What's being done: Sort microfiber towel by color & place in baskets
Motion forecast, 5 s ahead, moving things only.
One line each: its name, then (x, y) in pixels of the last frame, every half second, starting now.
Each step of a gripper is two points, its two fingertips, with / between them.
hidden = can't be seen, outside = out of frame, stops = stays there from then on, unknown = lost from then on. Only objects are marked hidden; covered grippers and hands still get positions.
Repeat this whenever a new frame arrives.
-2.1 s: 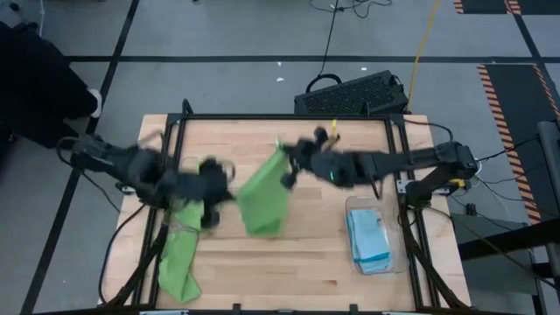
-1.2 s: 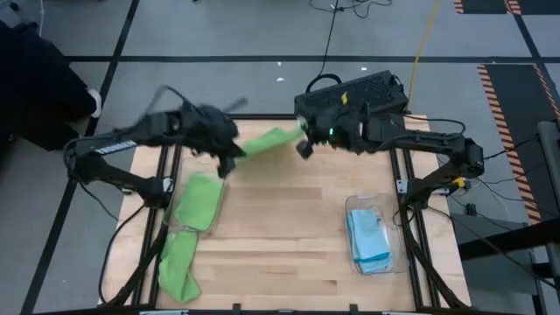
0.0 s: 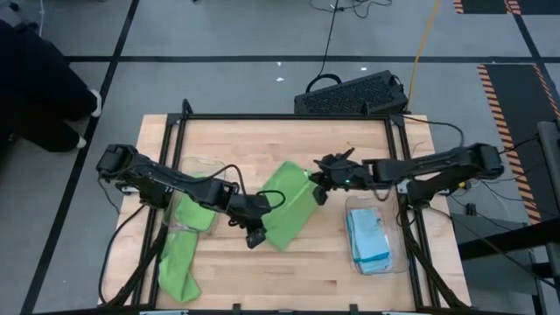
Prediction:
robot's left gripper: (264, 235)/(264, 236) (253, 218)/(253, 219) (252, 216)/(252, 216) (246, 215)/(246, 216) (240, 207)/(240, 208) (236, 200)/(242, 208) (244, 215)/(250, 226) (243, 222)/(248, 233) (223, 225)/(225, 237) stops
robot's right gripper: (312, 172)/(312, 172) (293, 162)/(293, 162) (289, 161)/(289, 161) (288, 161)/(290, 159) (276, 195)/(278, 186) (303, 233)/(302, 224) (295, 222)/(294, 213) (267, 245)/(267, 235) (259, 237)/(261, 227) (266, 237)/(268, 229) (271, 234)/(271, 233)

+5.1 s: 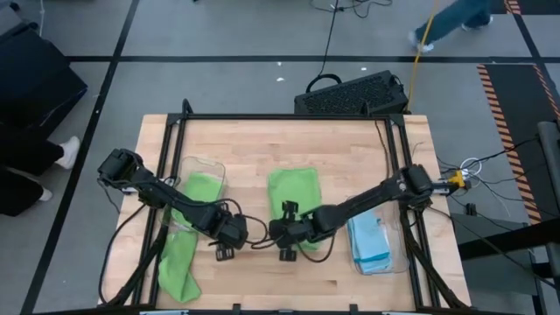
green microfiber towel: (296, 209) (297, 209) (297, 209) (297, 209) (297, 209) (297, 209) (297, 209) (297, 209) (290, 218) stops
robot's left gripper: (228, 229)/(230, 241) (245, 237)/(247, 249) (247, 233)/(249, 245) (249, 230)/(251, 241) (248, 230)/(251, 241) (248, 230)/(251, 241) (248, 230)/(251, 241) (248, 230)/(251, 241) (247, 232)/(250, 243) (252, 228)/(255, 239) (278, 222)/(282, 234)
robot's right gripper: (273, 231)/(273, 231) (282, 238)/(282, 237) (271, 248)/(271, 241) (278, 249)/(277, 246) (281, 248)/(279, 237) (275, 245)/(275, 244) (281, 252)/(279, 245) (280, 244)/(277, 238) (267, 245)/(266, 244) (269, 255)/(267, 243) (297, 247)/(297, 233)

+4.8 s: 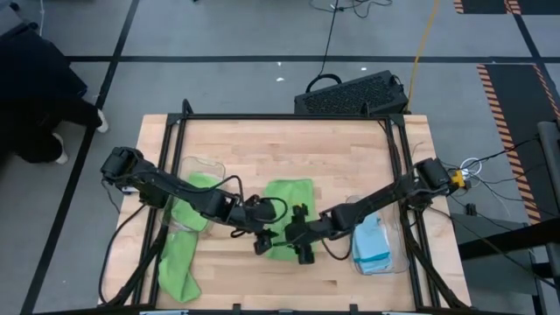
green microfiber towel: (289, 220) (289, 220) (293, 223) (295, 224) (294, 224) (294, 224) (293, 211) (297, 197) (297, 197) (294, 205) (293, 212)
robot's left gripper: (274, 223)/(278, 235) (273, 228)/(277, 239) (259, 217)/(263, 228) (278, 213)/(283, 223) (281, 217)/(286, 228) (280, 228)/(286, 239) (280, 229)/(286, 240) (278, 233)/(284, 244) (270, 232)/(274, 242) (272, 223)/(277, 234) (274, 215)/(279, 226)
robot's right gripper: (286, 246)/(284, 231) (303, 249)/(303, 236) (309, 256)/(307, 243) (316, 221)/(319, 208) (309, 199)/(314, 188) (307, 199)/(309, 188) (303, 191)/(303, 190) (310, 161)/(310, 161) (306, 178)/(306, 178) (298, 211)/(298, 210) (300, 221)/(300, 220)

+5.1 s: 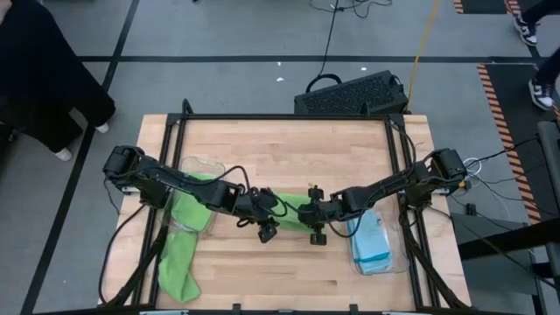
green microfiber towel: (293, 213) (294, 216) (295, 218) (294, 218) (292, 216) (290, 215) (288, 213) (270, 201) (252, 190) (238, 184) (239, 200)
robot's left gripper: (275, 214)/(280, 224) (279, 204)/(285, 214) (280, 206)/(286, 216) (263, 204)/(269, 214) (281, 192)/(287, 202) (289, 184)/(295, 193) (290, 184)/(294, 198) (289, 198)/(289, 204) (265, 190)/(265, 190) (224, 173)/(224, 174) (213, 198)/(213, 198)
robot's right gripper: (302, 221)/(302, 220) (306, 233)/(305, 224) (308, 230)/(308, 218) (323, 225)/(325, 214) (313, 214)/(315, 202) (310, 216)/(312, 205) (311, 218)/(314, 207) stops

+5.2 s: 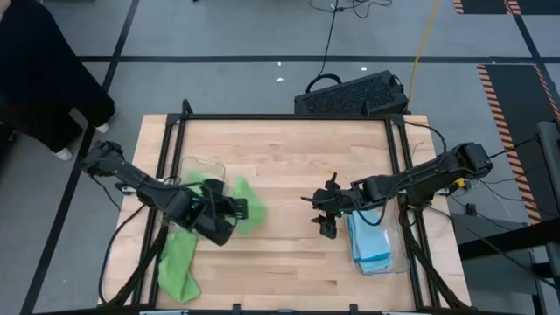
green microfiber towel: (239, 206) (219, 200) (203, 199) (197, 201) stops
green microfiber towel: (178, 262) (178, 262) (178, 262) (178, 262) (178, 262) (178, 262) (178, 262) (179, 270) (209, 264) (259, 247) (261, 236)
robot's left gripper: (237, 202)/(238, 202) (226, 201)/(226, 201) (188, 197)/(189, 197) (178, 194)/(180, 194) (173, 201)/(185, 204) (186, 249)/(203, 254) (160, 257)/(176, 263) (167, 268)/(171, 270) (206, 278)/(207, 279) (253, 249)/(253, 250) (262, 231)/(262, 232)
robot's right gripper: (311, 220)/(313, 209) (312, 222)/(314, 211) (316, 236)/(318, 224) (317, 236)/(318, 225) (316, 235)/(318, 223) (316, 235)/(318, 224) (318, 238)/(318, 226) (316, 236)/(317, 224) (315, 213)/(317, 201) (314, 202)/(317, 191) (312, 202)/(316, 191)

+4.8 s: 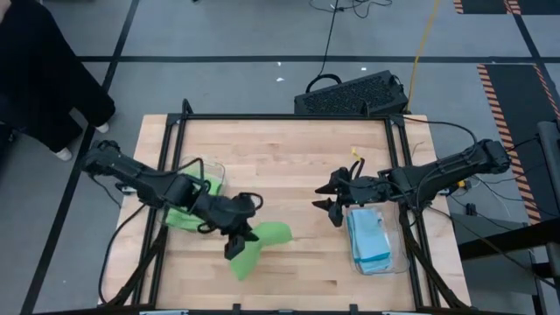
green microfiber towel: (256, 246) (267, 222) (277, 177) (283, 179) (287, 181) stops
robot's left gripper: (258, 239)/(258, 240) (268, 215)/(268, 215) (277, 164)/(277, 164) (282, 146)/(283, 147) (292, 187)/(292, 199) (289, 159)/(294, 174) (276, 225)/(275, 237) (286, 207)/(286, 219) (297, 185)/(299, 196) (296, 182)/(299, 192) (283, 159)/(288, 166)

